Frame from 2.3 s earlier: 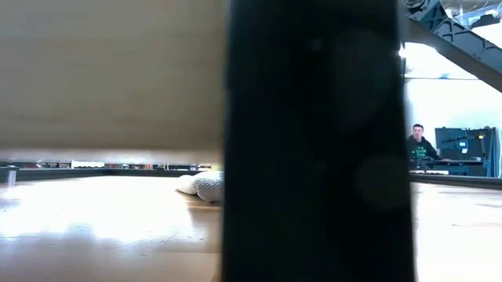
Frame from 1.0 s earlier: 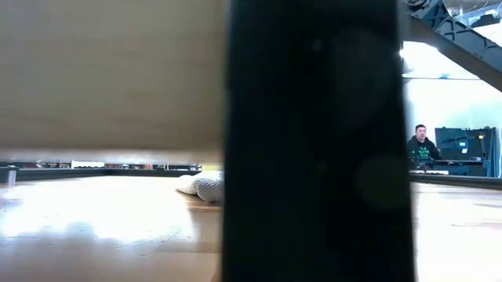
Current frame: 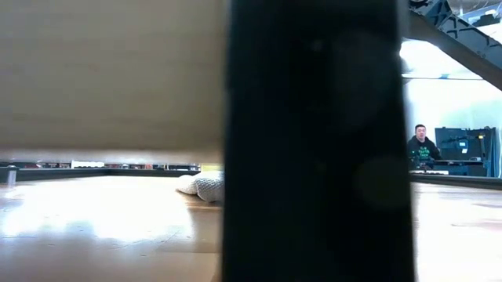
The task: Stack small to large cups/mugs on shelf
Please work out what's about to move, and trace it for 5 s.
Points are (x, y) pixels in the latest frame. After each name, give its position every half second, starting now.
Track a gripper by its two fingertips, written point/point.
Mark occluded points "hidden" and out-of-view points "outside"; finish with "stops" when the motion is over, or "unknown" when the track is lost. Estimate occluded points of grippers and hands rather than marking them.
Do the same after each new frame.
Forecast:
robot's left gripper: (134, 61)/(134, 58) (134, 62)/(133, 58) (134, 62)/(133, 58) (134, 62)/(133, 58) (134, 62)/(134, 59) (134, 62)/(134, 60) (133, 63)/(134, 60) (133, 63)/(135, 60) (135, 59)/(137, 56) (152, 46)/(155, 41) (178, 54)/(184, 48)
robot's right gripper: (240, 125)/(247, 128) (243, 114)/(251, 117) (252, 57)/(260, 62) (284, 0)/(292, 6) outside (388, 28)/(396, 28) (397, 63)/(403, 66) (388, 79)/(394, 81) (380, 86)/(386, 89) stops

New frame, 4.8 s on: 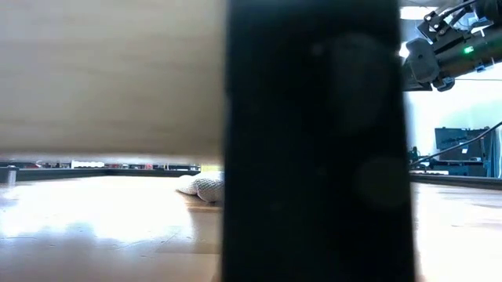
robot's left gripper: (167, 46)/(172, 40) (195, 66)/(202, 60) (210, 86)/(219, 82) (213, 98)/(223, 95) (206, 100)/(216, 96) (205, 100)/(216, 96) (207, 119)/(218, 117) (209, 131)/(218, 129) (212, 131)/(221, 129) (213, 130)/(220, 129) (216, 130)/(219, 129)
robot's right gripper: (380, 87)/(386, 89) (380, 87)/(386, 89) (381, 91)/(387, 92) (381, 95)/(386, 96) (382, 96)/(386, 97) (382, 96)/(386, 97) (383, 98)/(387, 99) (383, 99)/(387, 100) stops

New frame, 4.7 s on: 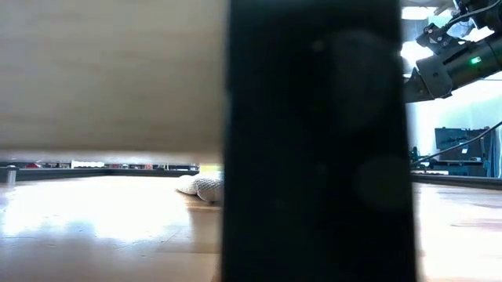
robot's left gripper: (216, 130)/(218, 129) (216, 129)/(218, 129) (217, 129)/(218, 129) (217, 129)/(218, 129) (218, 128)/(219, 128) (218, 128)/(219, 128) (218, 131)/(219, 131) (220, 127)/(221, 127) (221, 113)/(222, 113) (223, 85)/(223, 85) (213, 59)/(213, 59)

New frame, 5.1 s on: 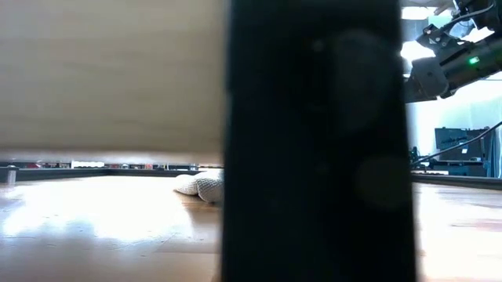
robot's left gripper: (210, 54)/(210, 53) (201, 16)/(201, 15) outside outside outside outside outside outside outside outside outside
robot's right gripper: (385, 101)/(390, 101) (385, 101)/(390, 102) (385, 101)/(391, 103) (394, 116)/(401, 118) (395, 117)/(403, 118) stops

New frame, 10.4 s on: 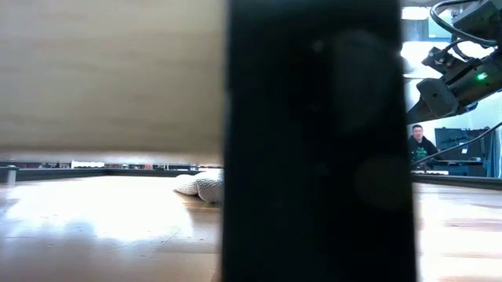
robot's left gripper: outside outside outside outside outside outside (119, 11)/(124, 13) (114, 32)/(119, 34) (81, 39)/(88, 42) (65, 43)/(73, 46) (77, 53)/(84, 55)
robot's right gripper: (401, 122)/(408, 121) (401, 122)/(408, 121) (401, 122)/(408, 121) (400, 122)/(407, 121) (404, 99)/(416, 97) (424, 89)/(439, 87) (444, 92)/(463, 88) (480, 90)/outside (495, 87)/outside (492, 89)/outside (490, 89)/outside

